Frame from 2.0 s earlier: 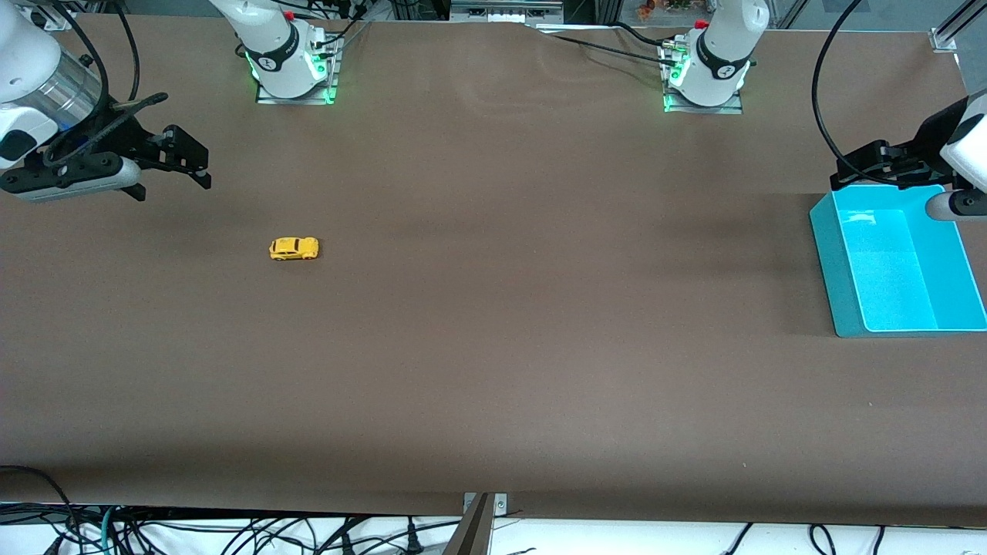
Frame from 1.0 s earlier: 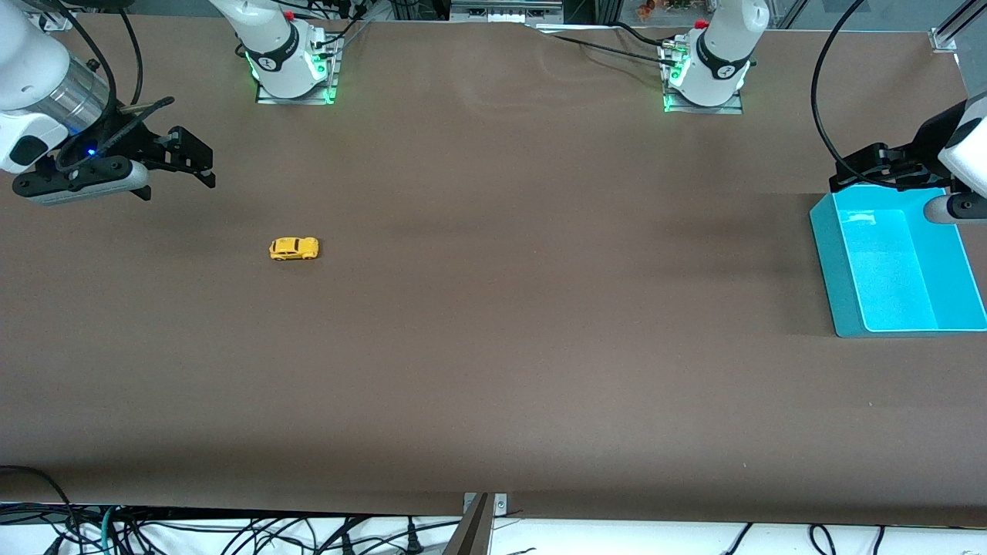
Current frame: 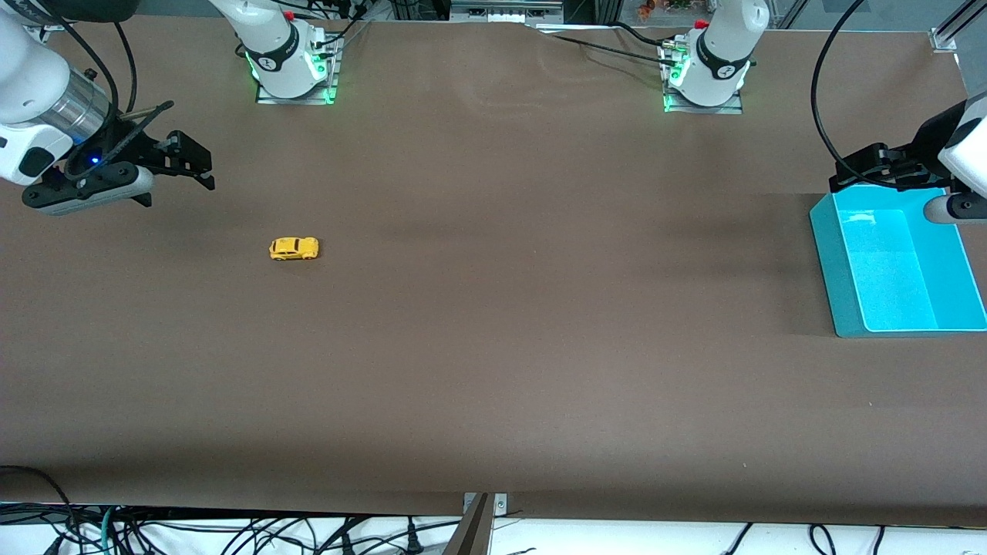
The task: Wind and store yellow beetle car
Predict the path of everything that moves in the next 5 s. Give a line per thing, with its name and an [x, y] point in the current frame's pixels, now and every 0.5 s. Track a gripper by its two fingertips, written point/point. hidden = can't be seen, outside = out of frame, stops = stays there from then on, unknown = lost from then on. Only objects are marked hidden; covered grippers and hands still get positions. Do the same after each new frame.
robot's right gripper: [152, 201]/[210, 185] [152, 200]/[210, 185] [153, 200]/[211, 184] [158, 199]/[215, 183] [187, 212]/[238, 198] [218, 228]/[260, 205] [254, 247]/[274, 208] [283, 260]/[288, 222] [292, 265]/[294, 231] [293, 259]/[294, 242] [294, 258]/[294, 242]

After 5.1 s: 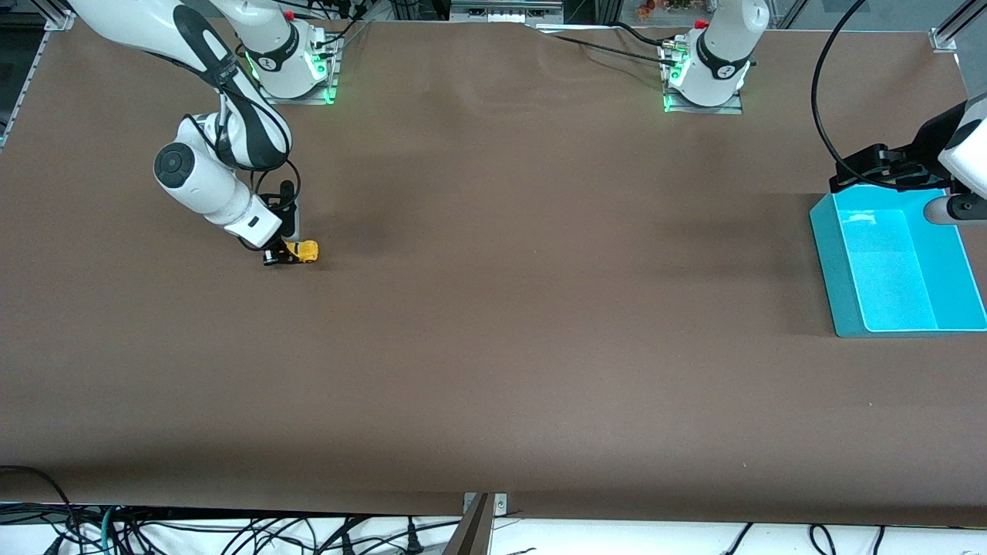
yellow beetle toy car: [295, 251] [276, 254] [257, 257] [248, 258] [244, 258] [241, 259] [359, 250] [530, 237] [665, 225] [760, 216] hidden
robot's left gripper: [834, 186]/[894, 185] [834, 186]/[894, 185] [834, 186]/[894, 185] [831, 187]/[891, 190] [834, 184]/[891, 205] [832, 193]/[876, 231] [827, 214]/[861, 259] [808, 237]/[838, 279] [790, 256]/[816, 294] [757, 246]/[779, 284] [755, 208]/[766, 249]
robot's right gripper: [294, 258]/[294, 242] [287, 260]/[287, 244] [260, 265]/[260, 249] [231, 268]/[230, 253] [215, 270]/[215, 256] [220, 275]/[219, 244] [226, 277]/[223, 245] [230, 285]/[223, 253] [202, 288]/[203, 251] [169, 269]/[184, 226] [145, 248]/[180, 208]

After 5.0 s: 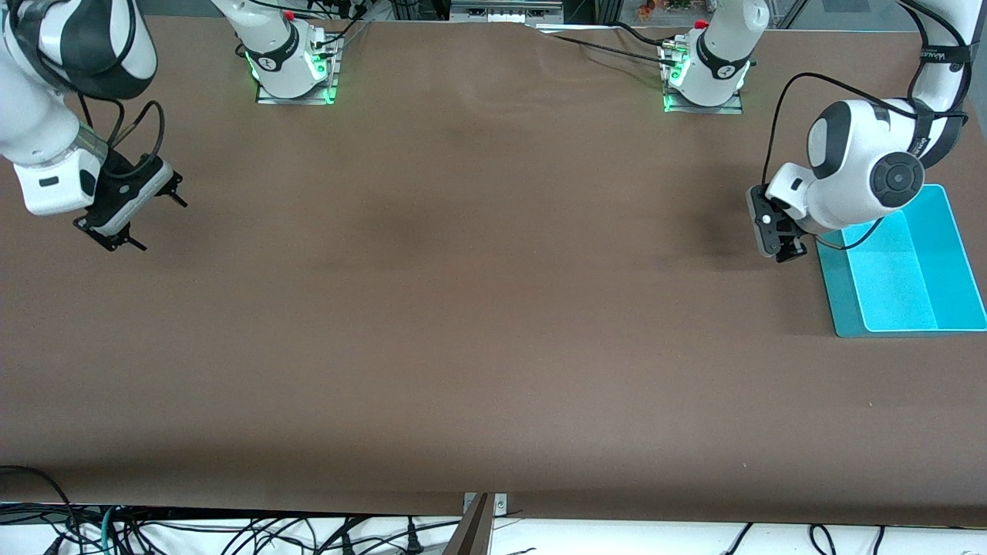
yellow beetle toy car: hidden [787, 214] [787, 214] [787, 214] [786, 215] [786, 218] [788, 224] [815, 236] [885, 248] [874, 257] [871, 261]
robot's left gripper: [758, 208]/[768, 249] [780, 200]/[791, 239] [774, 195]/[783, 232] [783, 193]/[791, 229] [785, 195]/[794, 231] [786, 208]/[790, 227] [770, 221]/[773, 239] [825, 224]/[827, 245] [891, 241]/[891, 262] [872, 249]/[871, 268] [865, 253]/[864, 273]
robot's right gripper: [144, 245]/[182, 206] [142, 218]/[195, 193] [140, 197]/[197, 185] [144, 189]/[200, 181] [144, 187]/[199, 182] [138, 187]/[194, 181] [137, 186]/[193, 181] [135, 188]/[192, 180] stops

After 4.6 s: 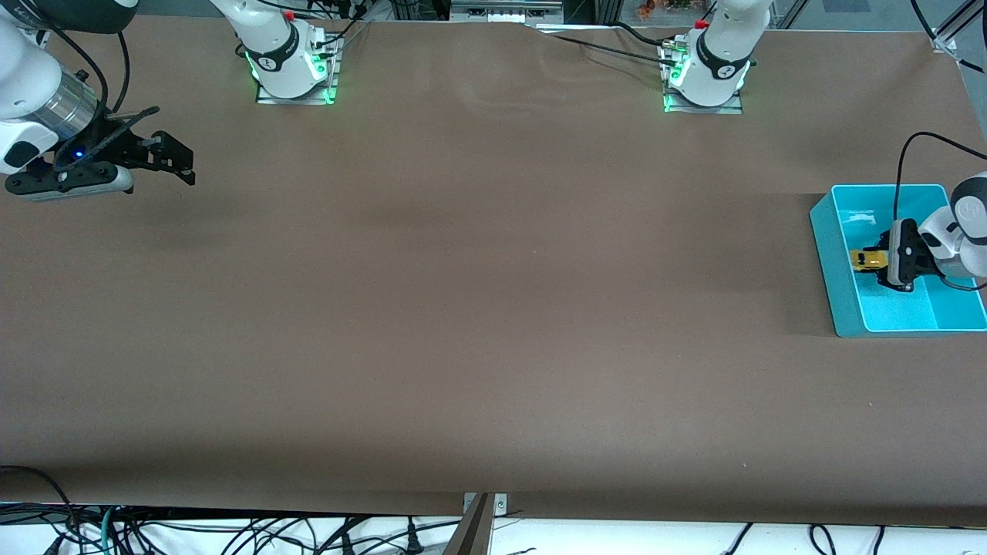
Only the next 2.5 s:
robot's left gripper: [866, 252]/[865, 271] [866, 250]/[865, 274] [892, 215]/[889, 259] [842, 196]/[853, 246] [771, 179]/[822, 211] [802, 182]/[863, 185]

